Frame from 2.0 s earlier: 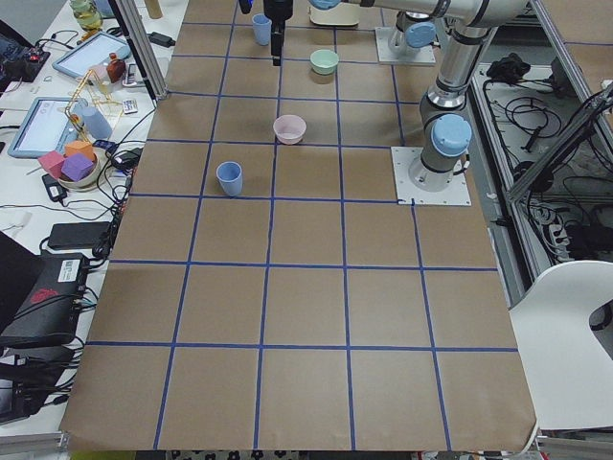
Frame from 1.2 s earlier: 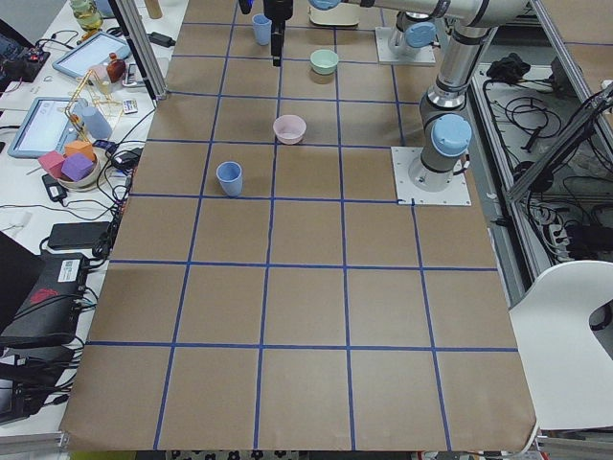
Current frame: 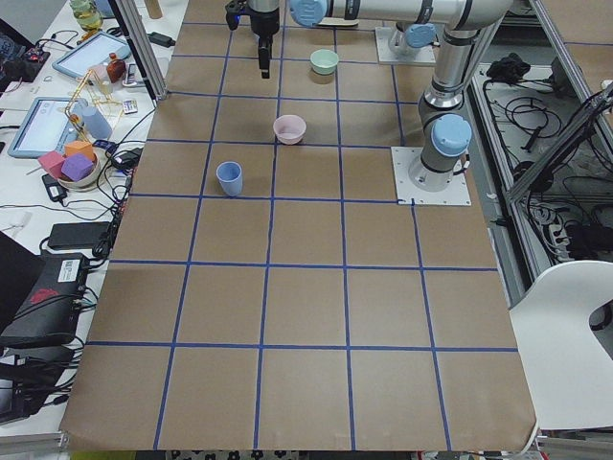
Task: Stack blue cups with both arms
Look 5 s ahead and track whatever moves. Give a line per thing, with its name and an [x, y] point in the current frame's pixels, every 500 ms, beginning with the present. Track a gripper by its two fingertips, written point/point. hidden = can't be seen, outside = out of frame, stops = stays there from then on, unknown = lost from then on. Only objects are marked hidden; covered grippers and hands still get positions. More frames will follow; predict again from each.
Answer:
blue cup: [230, 178] [230, 178] [230, 178] [230, 178] [230, 166] [231, 141] [251, 98] [281, 83] [293, 80] [298, 81] [304, 82]
left gripper: [265, 79]/[265, 73] [251, 117]/[251, 111] [236, 156]/[236, 149] [232, 171]/[232, 165] [231, 159]/[231, 154] [232, 130]/[232, 127] [252, 88]/[252, 85] [282, 73]/[282, 70] [292, 69]/[292, 65] [296, 69]/[296, 64] [300, 69]/[300, 63]

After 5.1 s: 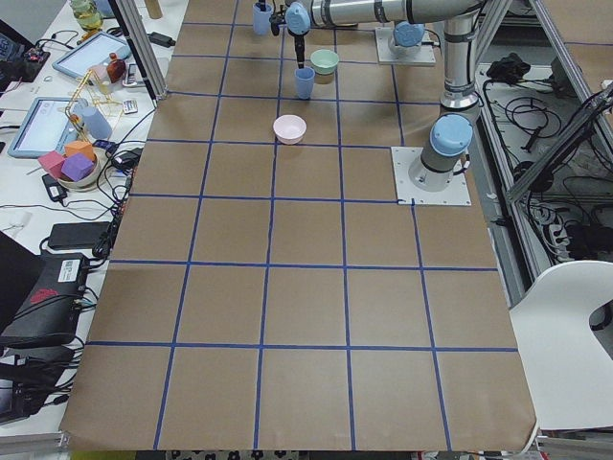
blue cup: [262, 19] [276, 31] [291, 43] [304, 54] [304, 60] [304, 66] stops
left gripper: [301, 69]/[301, 63] [297, 69]/[297, 63] [293, 69]/[293, 63] [290, 69]/[290, 63] [289, 69]/[289, 64] [288, 70]/[288, 64] [287, 70]/[287, 64] [288, 71]/[288, 65] [289, 71]/[289, 65] [292, 72]/[292, 66] [295, 73]/[295, 67]
right gripper: [262, 11]/[262, 9] [276, 24]/[276, 21] [290, 36]/[290, 33] [303, 47]/[303, 44] [303, 50]/[303, 46] [304, 53]/[304, 48] [305, 55]/[305, 50] outside outside outside outside

